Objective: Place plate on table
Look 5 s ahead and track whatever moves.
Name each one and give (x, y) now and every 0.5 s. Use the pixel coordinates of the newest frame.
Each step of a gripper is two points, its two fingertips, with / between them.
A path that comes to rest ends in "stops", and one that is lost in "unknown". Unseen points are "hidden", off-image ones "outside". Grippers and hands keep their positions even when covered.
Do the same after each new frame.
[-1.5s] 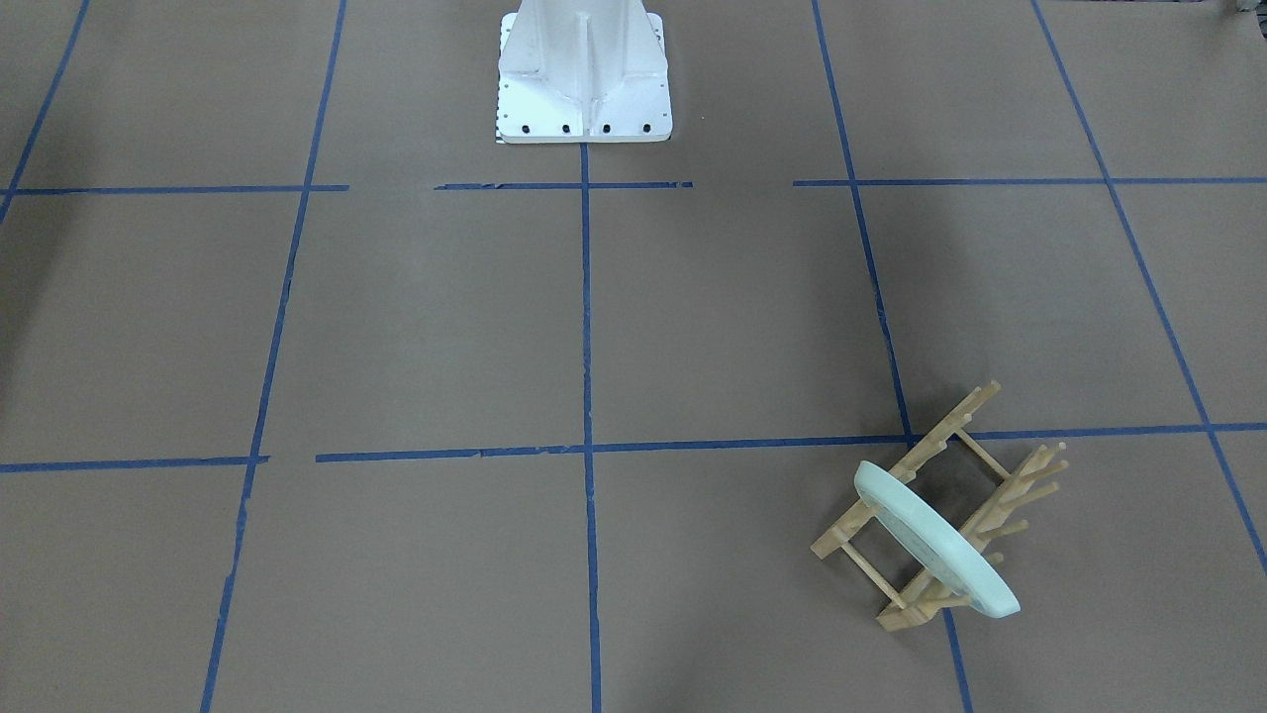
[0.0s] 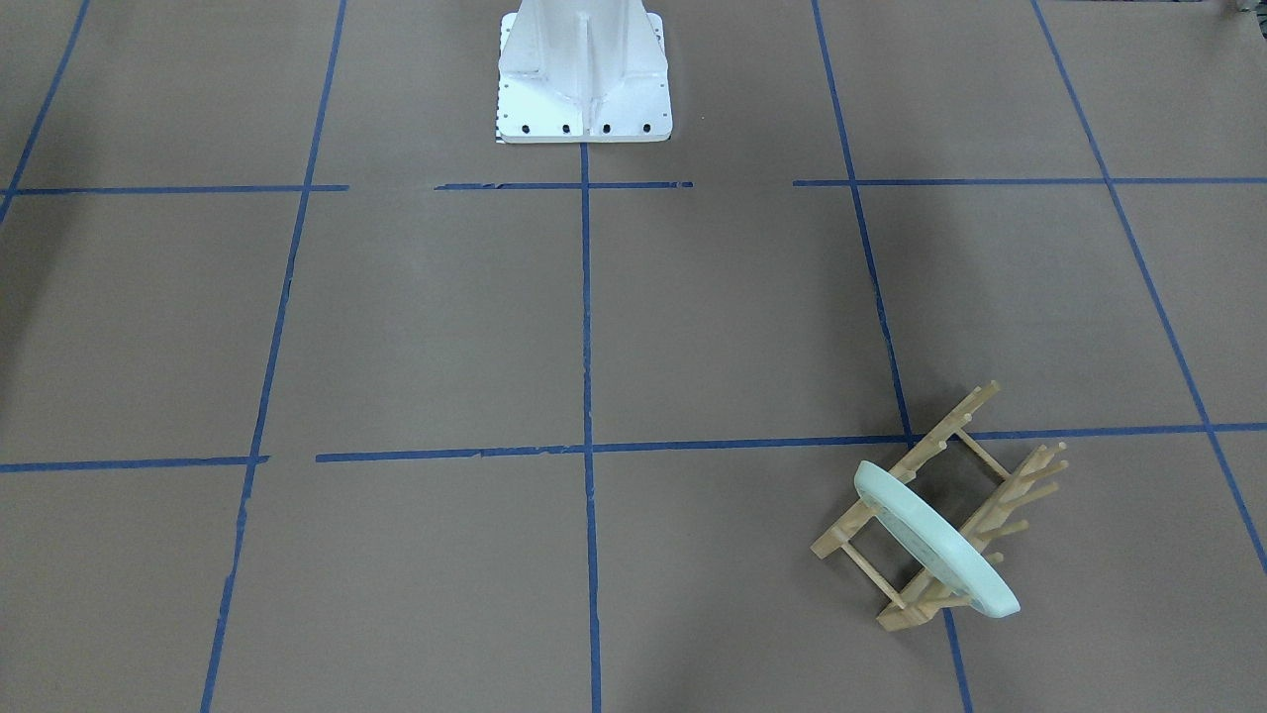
pale green plate: (936, 539) (936, 539) (936, 539) (936, 539) (936, 539) (936, 539) (935, 508) (932, 466) (911, 420) (823, 360) (734, 299)
robot's left gripper: outside outside (1151, 440)/(1158, 444) (1067, 496)/(1073, 499) (994, 506)/(1002, 518) (945, 523)/(946, 535) (939, 535)/(939, 535) (997, 493)/(997, 492) (878, 391)/(877, 391) (715, 341)/(714, 342) (674, 331)/(673, 332)

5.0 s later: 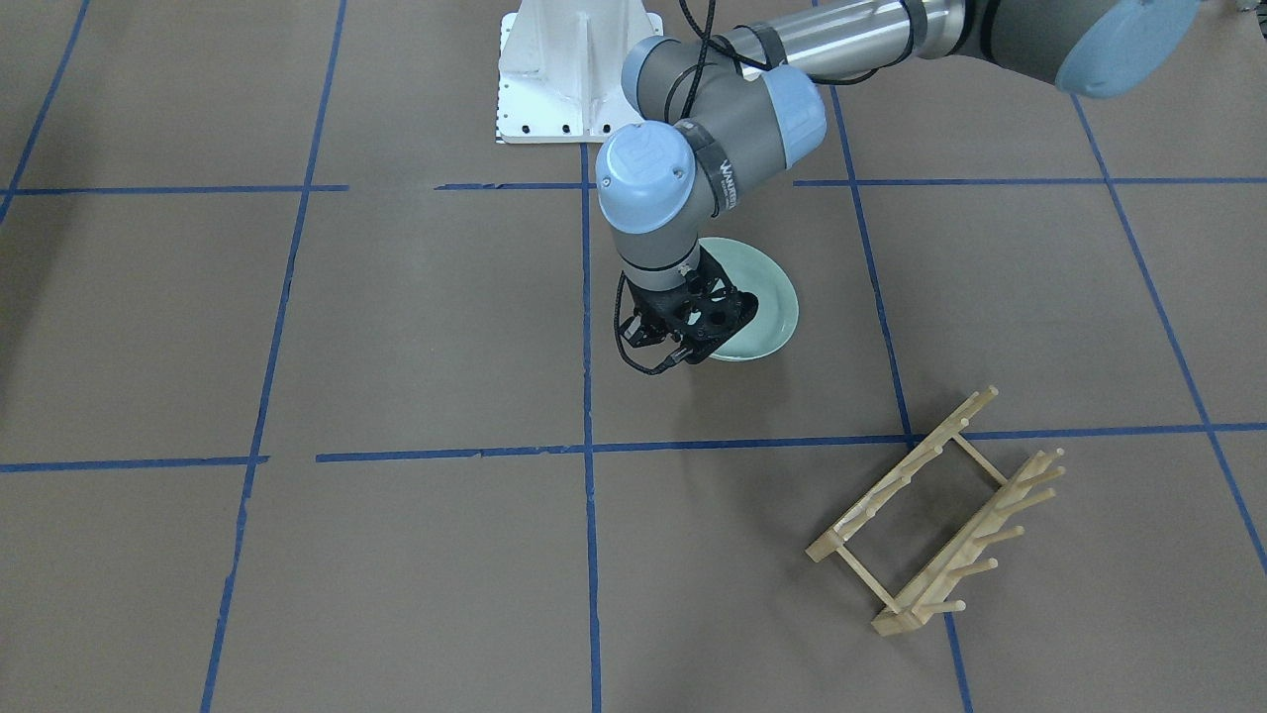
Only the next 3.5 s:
robot's left gripper: (674, 331)/(673, 332) (679, 303)/(670, 310) (750, 315)/(697, 352) (947, 355)/(860, 382) outside/(1224, 364) outside outside outside

